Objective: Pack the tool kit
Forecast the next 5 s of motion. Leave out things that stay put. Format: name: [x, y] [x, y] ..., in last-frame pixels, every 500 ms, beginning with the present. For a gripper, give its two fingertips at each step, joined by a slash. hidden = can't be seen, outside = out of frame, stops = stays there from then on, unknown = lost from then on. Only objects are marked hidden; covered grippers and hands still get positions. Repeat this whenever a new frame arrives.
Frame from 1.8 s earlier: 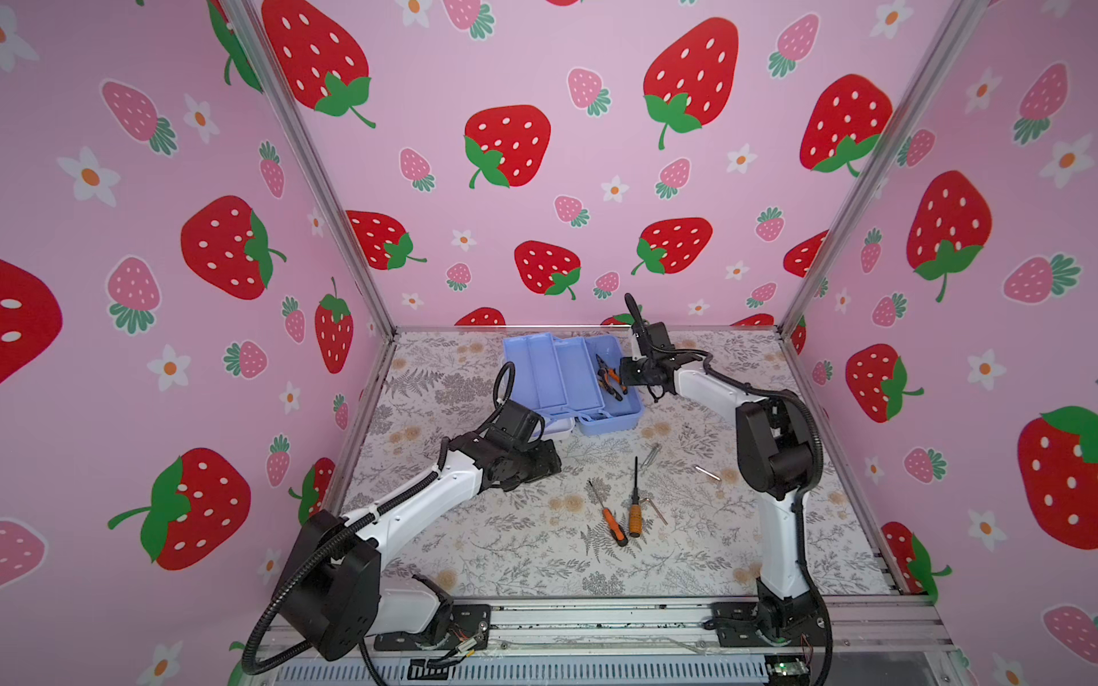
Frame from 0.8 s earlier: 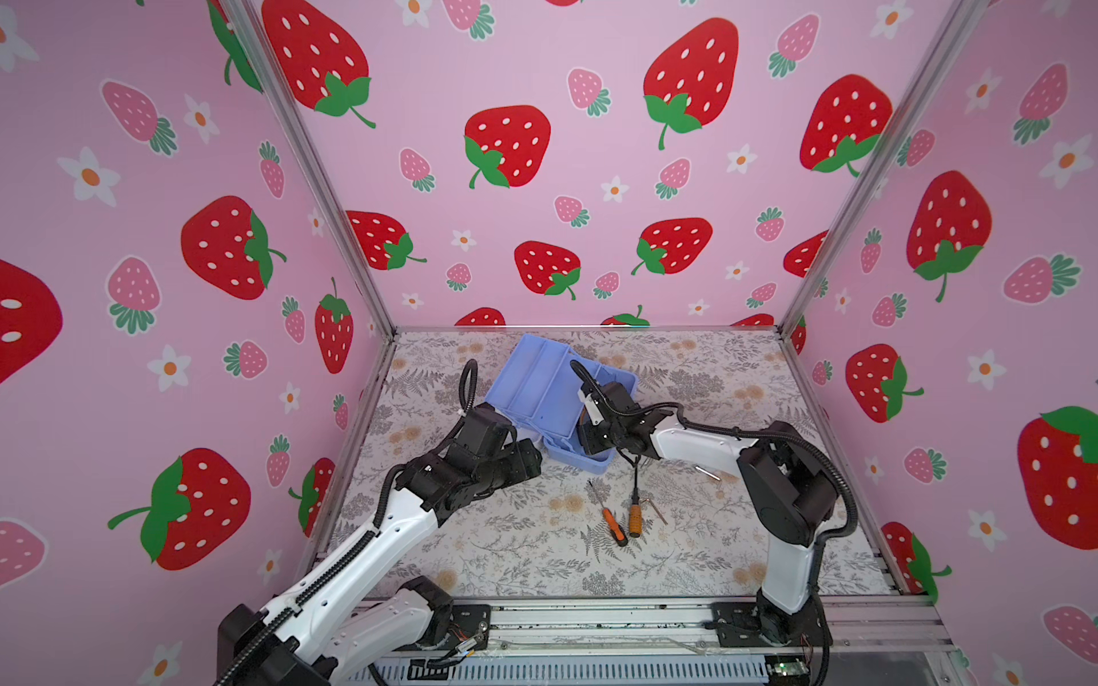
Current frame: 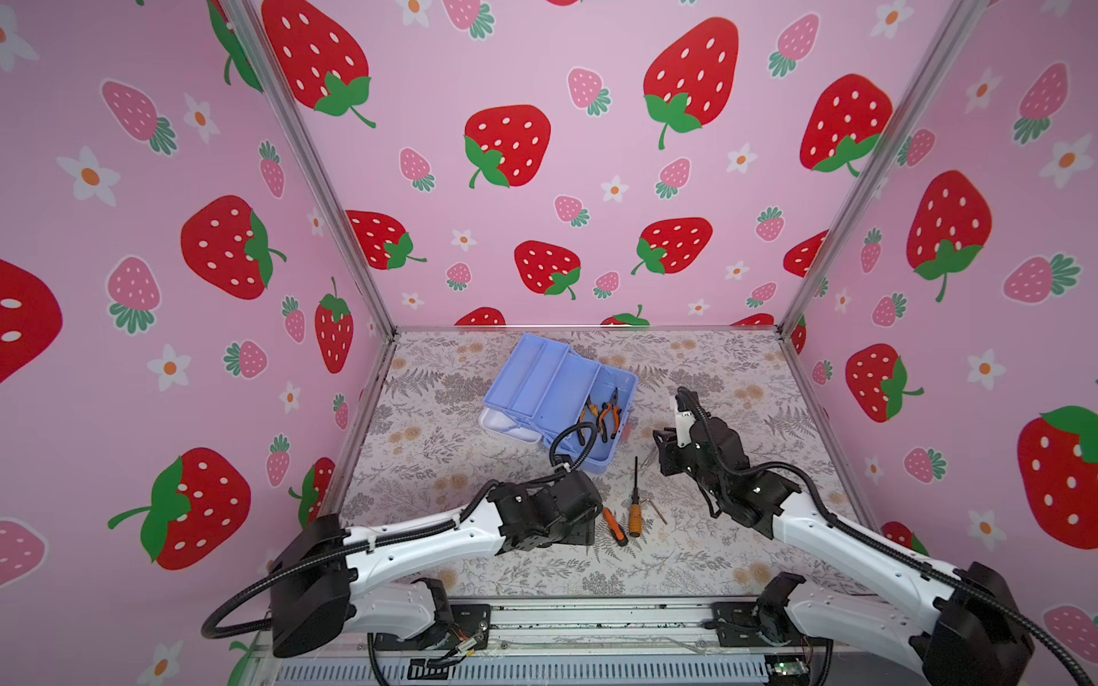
short orange and black screwdriver: [607, 513] hidden hidden hidden hidden hidden hidden [552, 403] hidden hidden hidden
robot's left gripper: [558, 520]/[592, 522] [592, 530]/[625, 534] [608, 527]/[622, 528] [604, 522]/[615, 524] [603, 453]/[615, 458] [558, 400]/[568, 404] [561, 406]/[570, 411] [554, 400]/[575, 410] [619, 426]/[642, 439] [628, 504]/[657, 519] [637, 507]/[670, 518]
robot's right gripper: [654, 433]/[664, 432] [670, 454]/[676, 453] [673, 462]/[682, 460] [681, 461]/[692, 460] [684, 460]/[695, 460] [687, 458]/[698, 458] [688, 458]/[699, 458] [688, 460]/[699, 460] [691, 460]/[703, 460] [694, 458]/[708, 459] [697, 456]/[716, 458]

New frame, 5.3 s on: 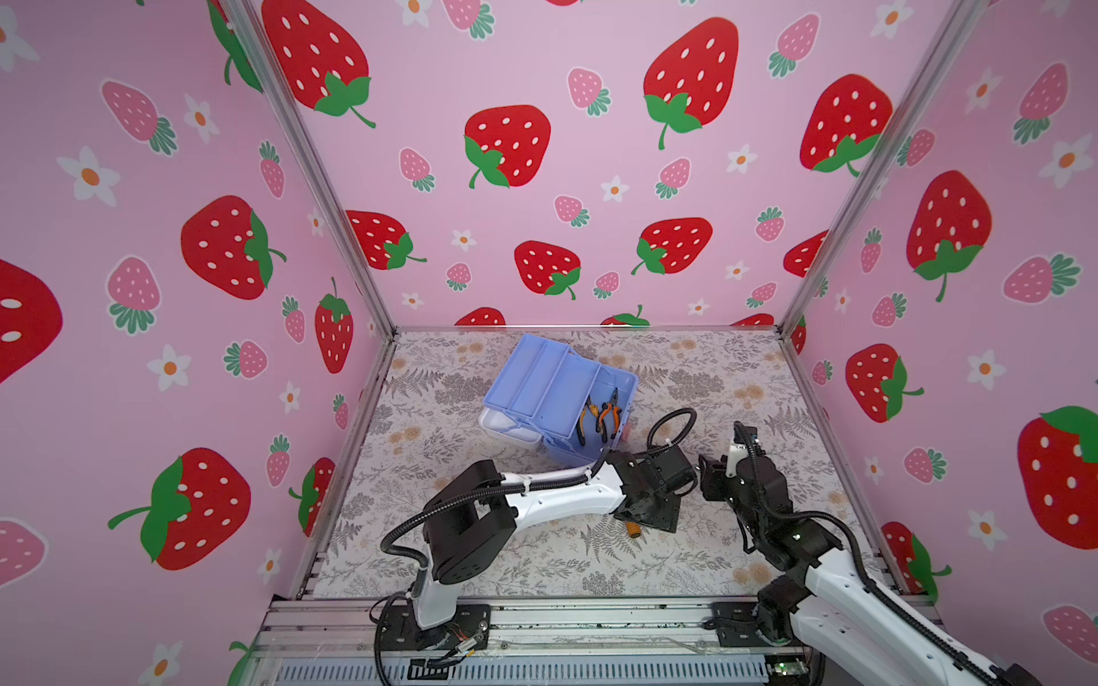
long orange-handled screwdriver: [626, 501] [626, 501] hidden hidden hidden [568, 394] [564, 401] [554, 396] stops
robot's left gripper: [638, 512]/[671, 520] [617, 513]/[650, 519] [625, 517]/[636, 519] [617, 488]/[628, 492] [568, 394]/[578, 398] [559, 396]/[568, 400] [553, 404]/[567, 411] [552, 395]/[570, 401] [578, 412]/[601, 420] [581, 459]/[605, 468] [585, 462]/[610, 469]
robot's right gripper: [701, 456]/[721, 458] [705, 455]/[726, 458] [704, 462]/[726, 465] [705, 461]/[726, 465] [695, 466]/[714, 467] [696, 466]/[715, 467] [698, 466]/[716, 468] [696, 467]/[714, 469] [695, 470]/[709, 471] [682, 476]/[693, 476] [651, 484]/[662, 483]

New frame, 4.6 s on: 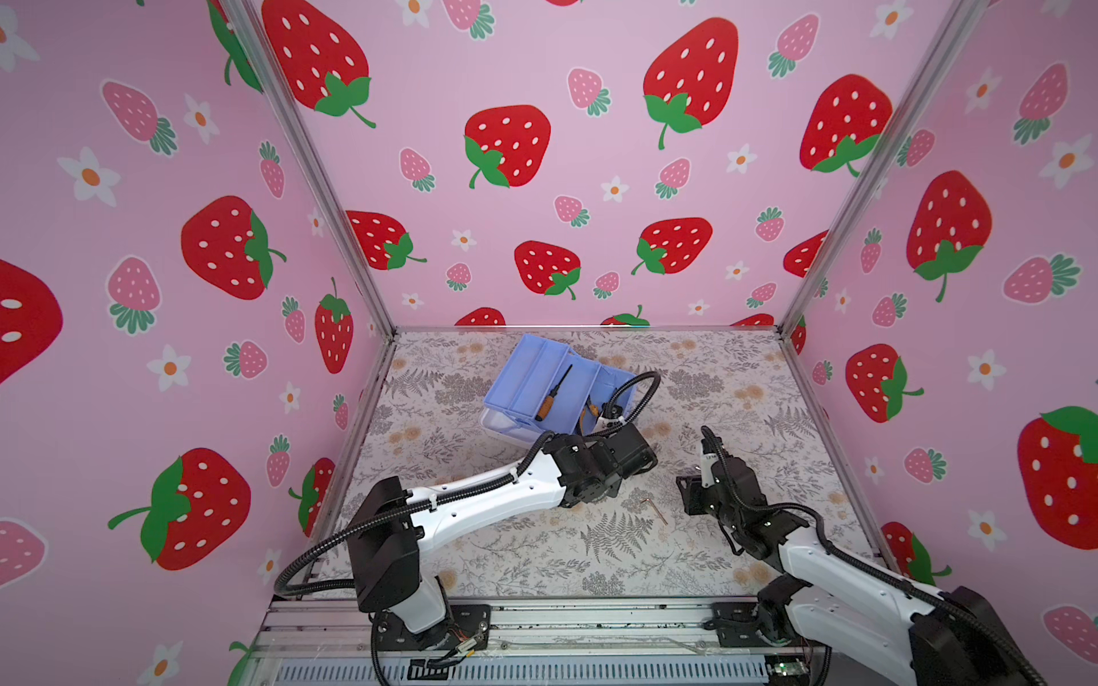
robot's left gripper: [583, 456]/[608, 465] [578, 465]/[603, 471] [564, 473]/[590, 477] [563, 477]/[589, 480] [569, 469]/[600, 470] [613, 469]/[638, 465] [619, 464]/[642, 460] [635, 455]/[646, 453] [635, 445]/[638, 445] [563, 360]/[566, 360] [530, 378]/[532, 379]
robot's right gripper: [676, 480]/[688, 480] [649, 480]/[660, 480] [643, 460]/[660, 460] [656, 458]/[660, 458] [655, 455]/[657, 455] [633, 466]/[634, 465] [633, 465]/[634, 464] [628, 470]/[629, 470] [625, 471]/[636, 466] [633, 460]/[648, 454] [638, 461]/[654, 457]

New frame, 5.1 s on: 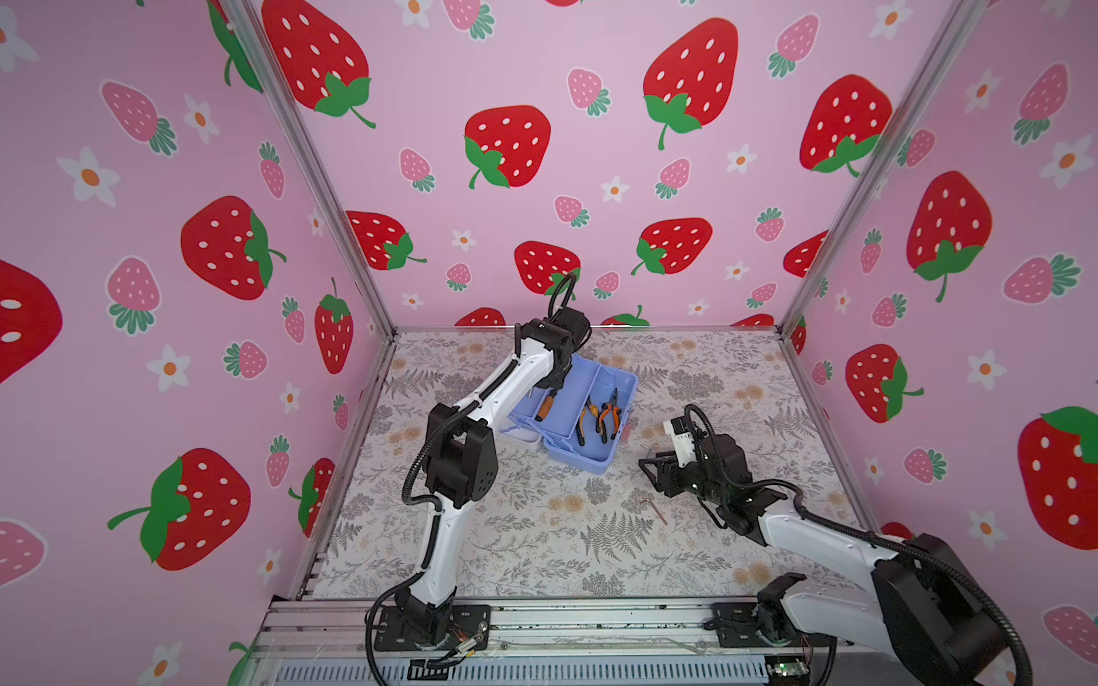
thin metal hex key: [655, 509] [655, 509] [655, 509] [655, 509] [655, 509] [655, 509] [655, 509] hidden hidden [637, 481] hidden
robot's left gripper: [529, 377]/[532, 378] [523, 378]/[532, 381] [528, 370]/[542, 371] [553, 408]/[572, 409] [568, 425]/[585, 430] [560, 425]/[578, 429] [562, 431]/[580, 435] [566, 439]/[583, 442] [581, 451]/[600, 454] [604, 461]/[626, 467] [618, 483]/[641, 489]
robot's right gripper: [640, 462]/[655, 457] [640, 461]/[656, 457] [652, 464]/[669, 462] [669, 474]/[687, 475] [683, 497]/[702, 500] [683, 508]/[702, 512] [669, 511]/[684, 512] [649, 502]/[653, 502] [643, 499]/[643, 498] [643, 482]/[644, 483] [641, 470]/[641, 470]

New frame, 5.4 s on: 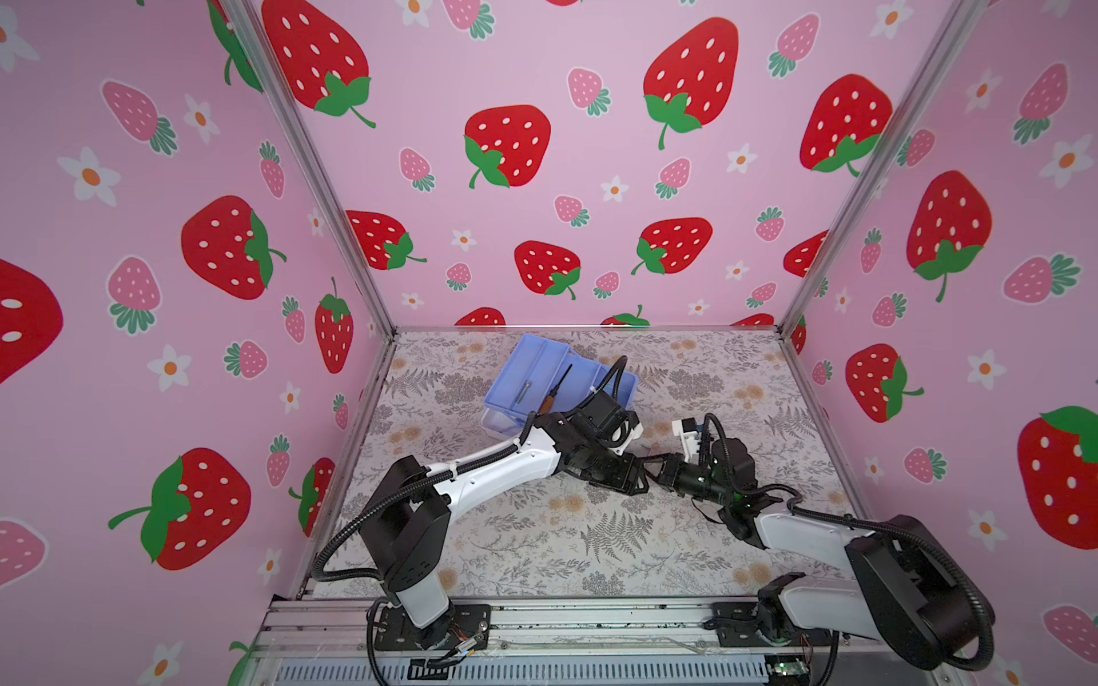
robot's left gripper: [626, 483]/[647, 489] [631, 483]/[646, 487] [628, 477]/[629, 477] [616, 473]/[618, 473] [559, 426]/[560, 426] [495, 368]/[497, 368] [484, 355]/[486, 355] [510, 373]/[511, 374] [504, 381]/[513, 382] [502, 369]/[523, 371] [562, 411]/[576, 415]
robot's right gripper: [635, 463]/[635, 463] [636, 458]/[636, 458] [625, 460]/[625, 460] [638, 447]/[641, 454] [670, 442]/[680, 450] [677, 456]/[687, 463] [679, 457]/[689, 464] [683, 462]/[693, 468] [684, 462]/[693, 469] [694, 461]/[707, 469] [706, 469]/[728, 476]

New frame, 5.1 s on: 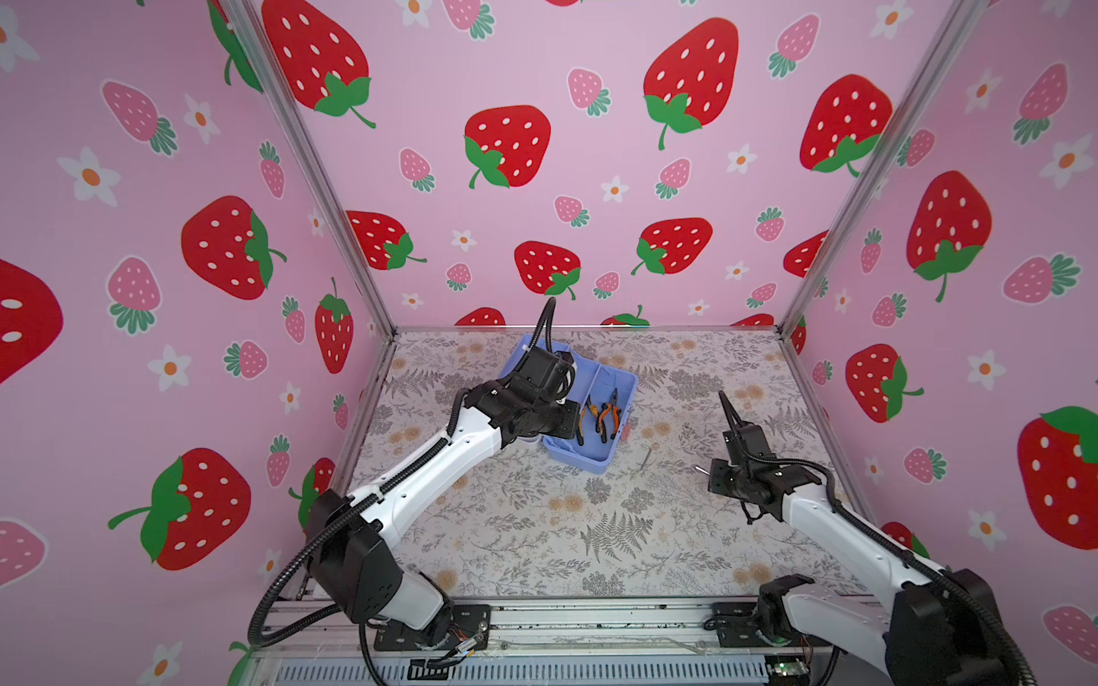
shiny metal hex key: [707, 473] [707, 473] hidden [683, 465] [680, 465] [678, 465] hidden hidden [659, 451] [648, 453] hidden
robot's left gripper: [564, 416]/[578, 420] [563, 404]/[580, 408] [578, 422]/[594, 425] [589, 429]/[604, 432] [593, 433]/[608, 435] [595, 432]/[610, 434] [596, 436]/[611, 438] [598, 437]/[612, 439] [598, 437]/[616, 440] [600, 442]/[622, 445] [605, 446]/[624, 447]
robot's right gripper: [712, 474]/[734, 480] [707, 482]/[728, 487] [699, 469]/[710, 472] [692, 469]/[693, 469] [685, 466]/[694, 469] [680, 464]/[695, 465] [670, 470]/[674, 470] [674, 473]/[674, 473] [661, 460]/[661, 460] [642, 458]/[642, 458] [612, 465]/[612, 464]

